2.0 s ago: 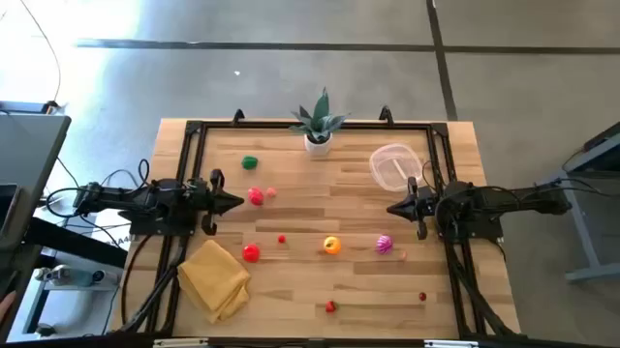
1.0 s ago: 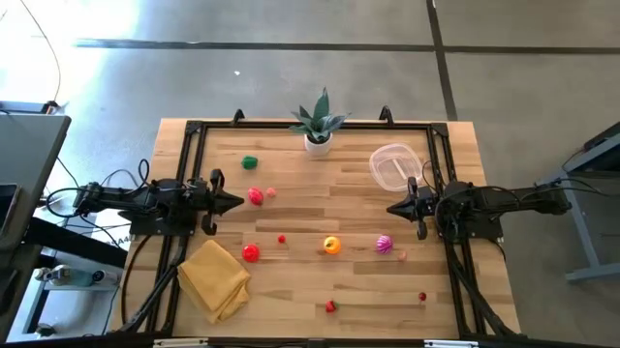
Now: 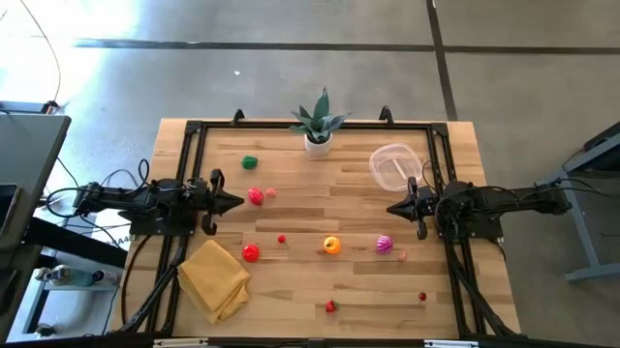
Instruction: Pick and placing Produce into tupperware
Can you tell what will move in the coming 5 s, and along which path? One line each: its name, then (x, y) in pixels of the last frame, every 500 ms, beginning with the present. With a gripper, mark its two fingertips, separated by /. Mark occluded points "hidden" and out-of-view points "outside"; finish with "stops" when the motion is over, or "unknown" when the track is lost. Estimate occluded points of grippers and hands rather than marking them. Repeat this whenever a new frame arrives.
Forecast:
clear plastic tupperware: (396, 167) (396, 167) (396, 167) (396, 167) (396, 167) (396, 167) (396, 167) (396, 167) (393, 169) (377, 176) (362, 183)
robot's right gripper: (387, 210)/(387, 210) (387, 210)/(387, 210) (387, 198)/(387, 197) (387, 193)/(387, 193) (414, 151)/(414, 151) (431, 126)/(431, 126) (405, 132)/(405, 132) (391, 160)/(391, 160) (379, 179)/(379, 179) (361, 195)/(361, 195) (342, 199)/(342, 199)

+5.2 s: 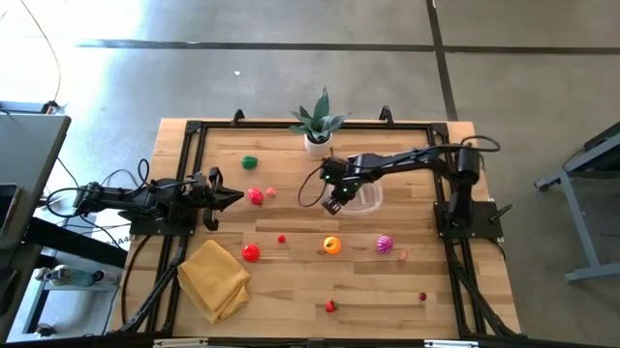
clear plastic tupperware: (356, 186) (343, 194) (342, 200) stops
robot's left gripper: (244, 195)/(244, 195) (244, 195)/(244, 195) (244, 195)/(244, 195) (244, 195)/(244, 195) (244, 195)/(244, 195) (244, 195)/(244, 195) (244, 195)/(244, 195) (244, 195)/(244, 195) (244, 195)/(244, 195) (244, 195)/(244, 195) (234, 173)/(234, 173)
robot's right gripper: (336, 203)/(336, 203) (324, 212)/(324, 212) (330, 223)/(330, 223) (331, 220)/(331, 220) (336, 212)/(336, 212) (356, 168)/(356, 168) (377, 156)/(377, 156) (385, 192)/(385, 192) (404, 187)/(404, 187) (412, 180)/(412, 180) (412, 181)/(412, 181)

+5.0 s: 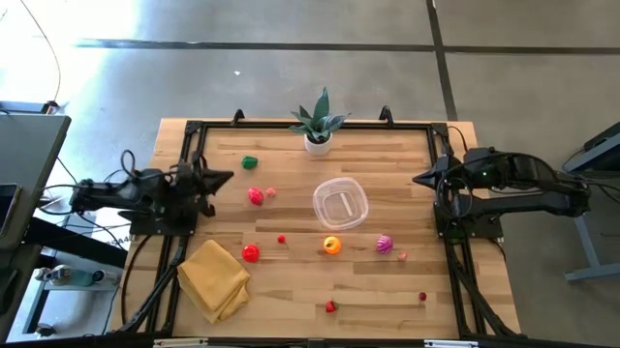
robot's left gripper: (234, 173)/(234, 173) (237, 153)/(237, 153) (246, 140)/(246, 140) (251, 154)/(251, 154) (250, 155)/(250, 155) (247, 153)/(248, 157) (247, 155)/(249, 165) (247, 154)/(249, 165) (248, 150)/(251, 160) (246, 154)/(249, 164) (248, 155)/(251, 165)

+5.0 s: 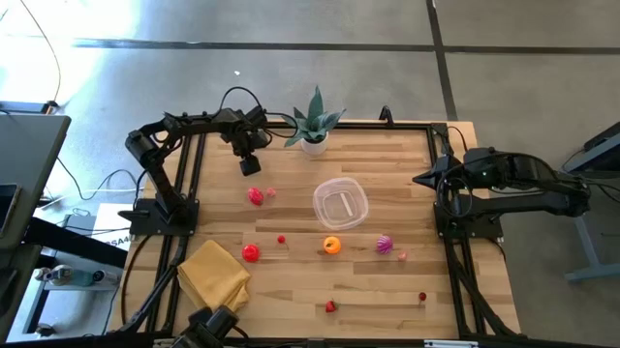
green toy pepper: hidden hidden hidden hidden hidden hidden hidden hidden hidden (258, 149) (284, 162)
robot's left gripper: (248, 155)/(251, 165) (248, 155)/(251, 165) (247, 155)/(251, 165) (248, 155)/(251, 165) (248, 152)/(252, 165) (248, 155)/(252, 167) (249, 156)/(252, 167) (249, 157)/(252, 166) (248, 155)/(251, 164) (252, 151)/(256, 160) (287, 155)/(289, 167)

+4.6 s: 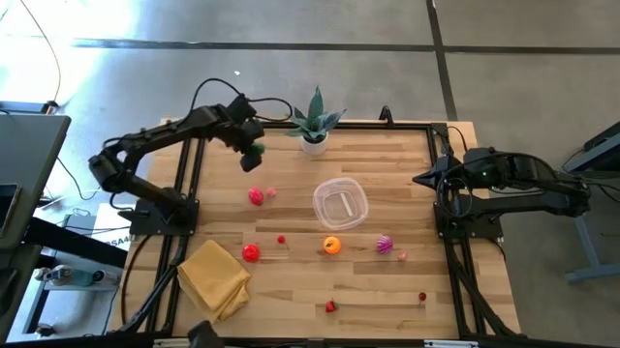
green toy pepper: (258, 149) (291, 166) (324, 183) (328, 190) (333, 198) (334, 203) (334, 203) hidden hidden (331, 203) (331, 203)
robot's left gripper: (257, 149)/(261, 158) (295, 159)/(297, 171) (328, 177)/(329, 190) (340, 191)/(341, 203) (335, 196)/(335, 207) (331, 199)/(331, 210) (331, 199)/(332, 210) (332, 198)/(332, 212) (333, 197)/(332, 209) (302, 181)/(305, 194) (278, 175)/(284, 186)

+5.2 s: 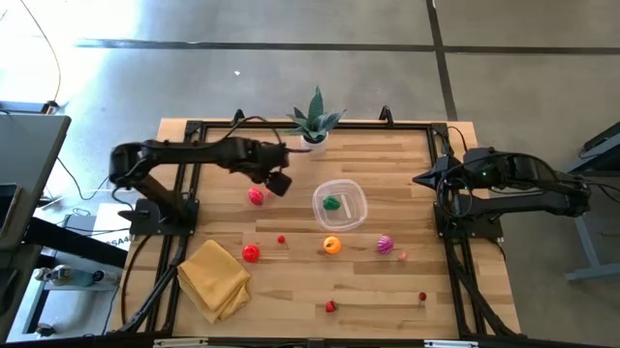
robot's left gripper: (265, 176)/(276, 183) (250, 189)/(263, 187) (249, 195)/(262, 190) (247, 195)/(260, 190) (248, 194)/(261, 190) (244, 195)/(264, 189) (244, 198)/(264, 192) stops

